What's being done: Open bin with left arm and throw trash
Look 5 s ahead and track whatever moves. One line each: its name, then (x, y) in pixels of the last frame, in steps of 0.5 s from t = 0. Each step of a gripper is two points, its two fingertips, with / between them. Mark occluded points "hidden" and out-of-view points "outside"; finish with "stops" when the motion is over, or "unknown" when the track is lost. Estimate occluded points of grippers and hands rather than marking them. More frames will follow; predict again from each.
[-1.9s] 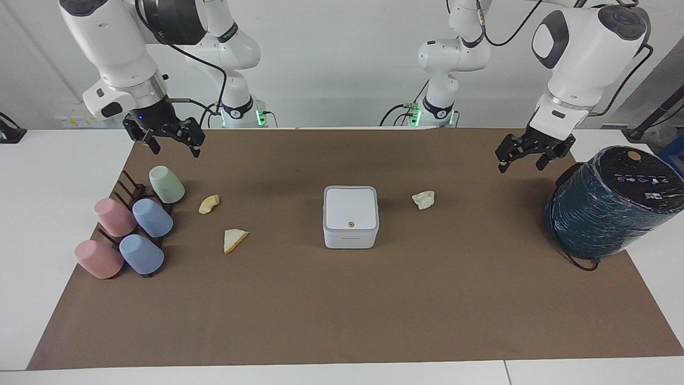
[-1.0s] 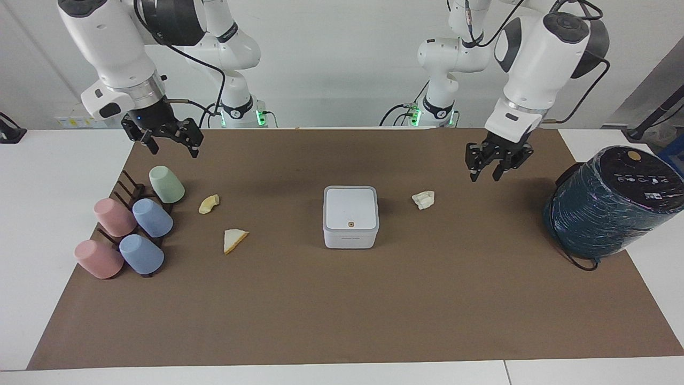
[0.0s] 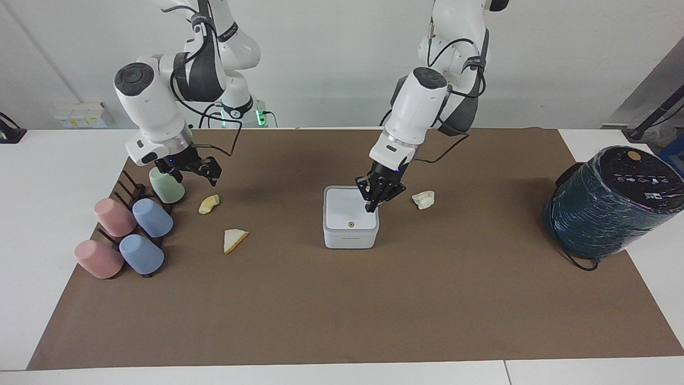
curved yellow food scrap: (208, 203) (208, 203) (208, 203) (208, 203) (211, 202) (229, 202) (272, 207) (322, 216) (354, 216) (360, 221) (359, 225)
crumpled white scrap: (423, 199) (423, 199) (423, 199) (423, 199) (423, 199) (423, 199) (423, 199) (423, 199) (427, 200) (429, 205) (405, 204)
robot's left gripper: (368, 211)/(372, 211) (350, 208)/(353, 208) (347, 208)/(350, 208) (346, 209)/(349, 209) (369, 211)/(372, 210) (415, 219)/(427, 217) (427, 211)/(455, 209) (421, 198)/(449, 203) (418, 198)/(435, 203) (428, 206)/(429, 206) (410, 209)/(410, 209)
robot's right gripper: (181, 181)/(213, 184) (185, 192)/(214, 195) (192, 204)/(220, 206) (196, 208)/(223, 208) (208, 208)/(214, 208) (216, 205)/(217, 205) (268, 212)/(269, 212) (320, 223)/(321, 223) (347, 215)/(353, 216) (331, 212)/(359, 217) (329, 211)/(357, 217)

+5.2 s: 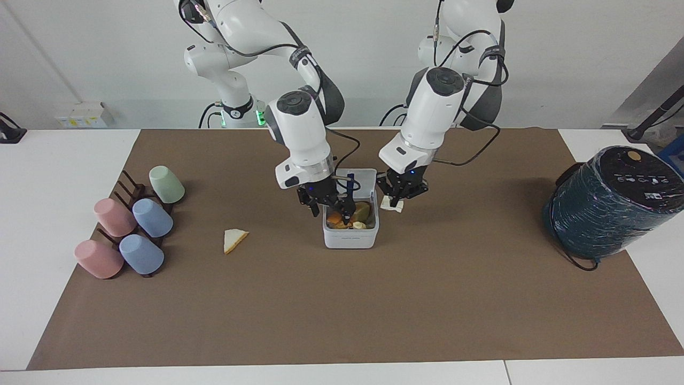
crumpled white scrap: (392, 202) (352, 194) (343, 216) (336, 214) stops
triangular bread slice: (234, 240) (234, 240) (234, 240) (233, 240) (230, 241) (247, 239) (286, 230) (335, 217) (343, 216) (352, 219) (354, 218)
robot's left gripper: (393, 205)/(394, 205) (351, 195)/(353, 196) (337, 189)/(364, 194) (420, 193)/(450, 193) (520, 161)/(559, 162) (512, 162)/(550, 163) stops
robot's right gripper: (318, 216)/(346, 223) (265, 228)/(294, 234) (225, 235)/(253, 238) (222, 241)/(247, 242) (222, 244)/(234, 244) (237, 245)/(243, 245) (287, 231)/(292, 231) (331, 216)/(336, 217) (335, 216)/(350, 219) (322, 211)/(352, 217) (259, 201)/(292, 205)

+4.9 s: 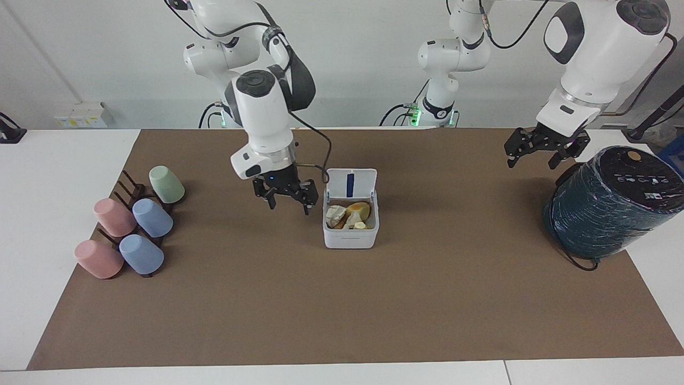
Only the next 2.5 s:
robot's right gripper: (275, 207)/(307, 213) (197, 172)/(231, 176) (153, 151)/(191, 156) (147, 145)/(185, 151) (154, 146)/(192, 151) (158, 147)/(196, 151)

